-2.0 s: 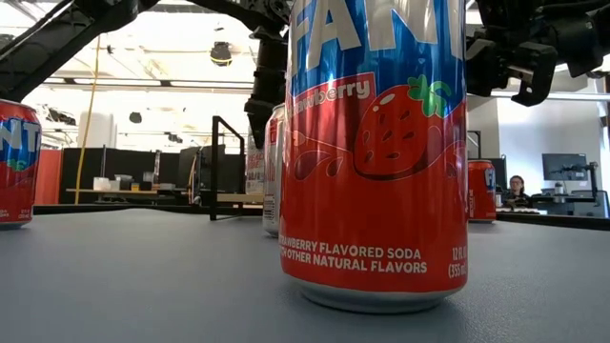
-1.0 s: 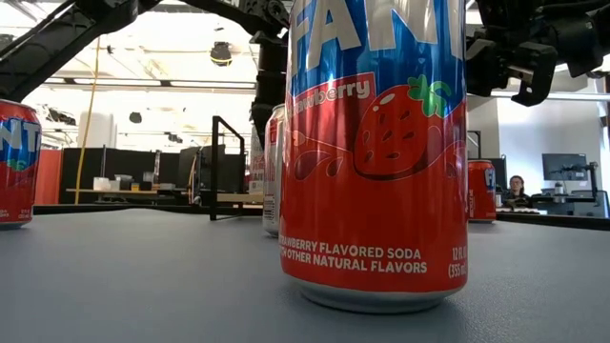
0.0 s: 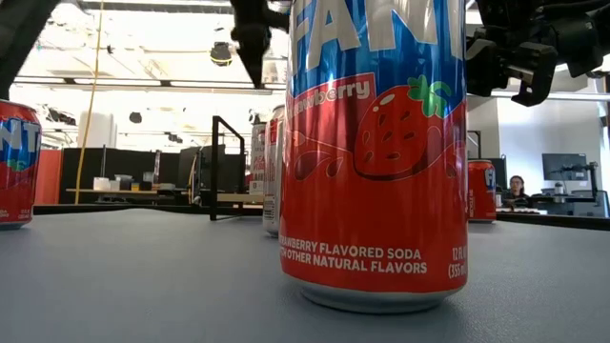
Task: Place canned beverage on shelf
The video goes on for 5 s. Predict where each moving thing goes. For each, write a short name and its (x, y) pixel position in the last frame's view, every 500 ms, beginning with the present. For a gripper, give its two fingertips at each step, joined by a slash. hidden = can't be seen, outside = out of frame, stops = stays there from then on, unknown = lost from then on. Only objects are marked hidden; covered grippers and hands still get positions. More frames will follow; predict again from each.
robot's left gripper: (259, 86)/(259, 86) (233, 78)/(233, 78) (219, 55)/(219, 55) (190, 75)/(190, 75) (192, 55)/(192, 55) (192, 58)/(192, 58) (192, 57)/(192, 57) (191, 62)/(191, 62) (190, 62)/(190, 62) stops
robot's right gripper: (417, 79)/(409, 75) (418, 78)/(409, 74) (419, 65)/(409, 61) outside (382, 15)/(380, 24) (441, 63)/(448, 64) (444, 127)/(461, 131) (455, 158)/(474, 159) (460, 159)/(478, 160) (469, 162)/(486, 163) (464, 164)/(482, 164)

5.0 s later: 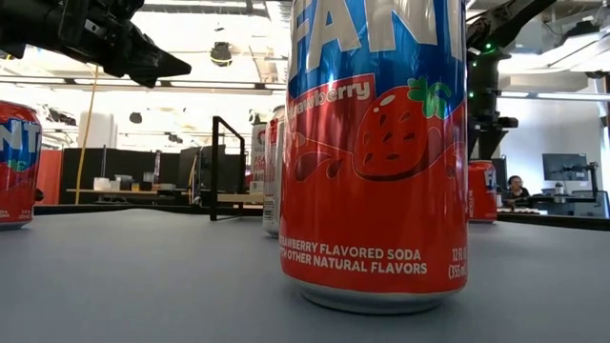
red Fanta can: (478, 191) (478, 191) (478, 191) (474, 177) (461, 145) hidden hidden hidden hidden hidden hidden
robot's left gripper: (189, 67)/(189, 67) (188, 71)/(188, 71) (188, 71)/(188, 71) (188, 71)/(188, 71) (188, 71)/(188, 71) (188, 71)/(188, 71) (188, 71)/(188, 71) (188, 71)/(188, 71) (188, 71)/(188, 71) (187, 74)/(187, 74) (184, 82)/(184, 82)
robot's right gripper: (464, 164)/(482, 164) (468, 172)/(485, 171) (469, 172)/(483, 172) (464, 153)/(477, 153) (438, 93)/(450, 94) (383, 83)/(394, 88) (348, 118)/(359, 123) (336, 140)/(347, 144) (335, 137)/(349, 142) (336, 112)/(349, 119) (360, 113)/(363, 114)

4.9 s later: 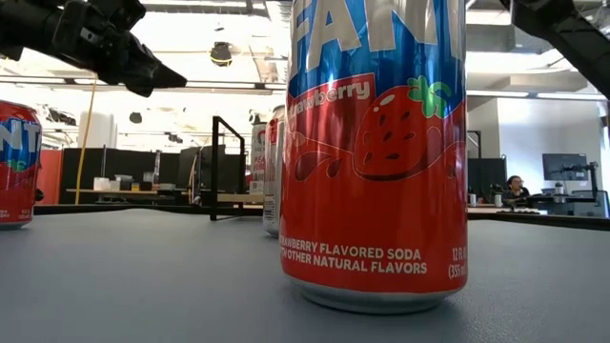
robot's right gripper: (360, 114)/(367, 114) (374, 129)/(374, 129) (371, 156)/(371, 156) (362, 170)/(362, 170) (343, 157)/(343, 157) (334, 150)/(334, 150) (320, 154)/(320, 154) (306, 151)/(306, 151) (332, 167)/(332, 167) (316, 162)/(316, 162) (314, 157)/(314, 157)

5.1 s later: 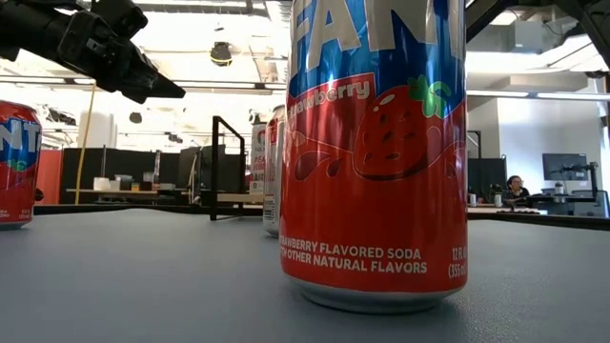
robot's left gripper: (183, 92)/(183, 92) (183, 92)/(183, 92) (176, 101)/(176, 101) (175, 103)/(175, 103) (174, 104)/(174, 104) (199, 74)/(199, 74) (235, 70)/(232, 68) (286, 61)/(265, 42) (304, 103)/(294, 94) (306, 138)/(298, 131) (303, 143)/(297, 136)
robot's right gripper: (314, 157)/(314, 157) (325, 125)/(325, 125) (381, 23)/(381, 23) outside (604, 4)/(604, 4) (488, 16)/(488, 16) (532, 44)/(532, 44) (538, 40)/(538, 40) (536, 38)/(536, 38) (527, 39)/(527, 39) (527, 39)/(527, 39)

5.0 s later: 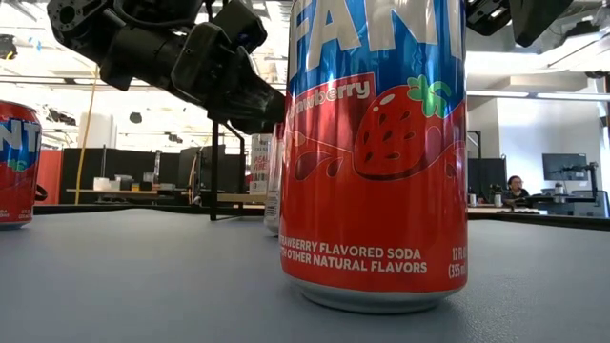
silver soda can: (300, 171) (285, 170) hidden hidden hidden hidden hidden hidden hidden hidden hidden
robot's left gripper: (303, 143)/(297, 136) (301, 122)/(289, 108) (296, 51)/(278, 26) (294, 7)/outside (328, 80)/(342, 74) (348, 121)/(361, 117) (349, 133)/(360, 129) (331, 92)/(340, 86) (253, 79)/(256, 76) (194, 68)/(193, 61) (176, 115)/(176, 110)
robot's right gripper: (527, 39)/(527, 39) (526, 39)/(526, 39) (501, 43)/(501, 43) (466, 28)/(466, 28) (444, 37)/(444, 37) (432, 59)/(432, 59) (432, 62)/(432, 62) (402, 56)/(402, 56) (357, 80)/(359, 83) (345, 111)/(351, 116) (344, 113)/(347, 119)

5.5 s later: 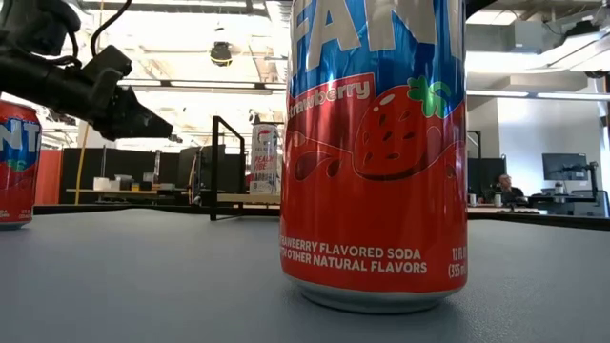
robot's left gripper: (170, 133)/(172, 129) (160, 153)/(161, 151) stops
robot's right gripper: (350, 125)/(353, 129) (352, 126)/(354, 130) (347, 142)/(348, 145) (349, 136)/(357, 141) (343, 119)/(352, 121) (352, 129)/(356, 131) (353, 135)/(357, 138) (350, 135)/(364, 142) (349, 124)/(357, 128) (352, 126)/(356, 131) (349, 129)/(353, 134)

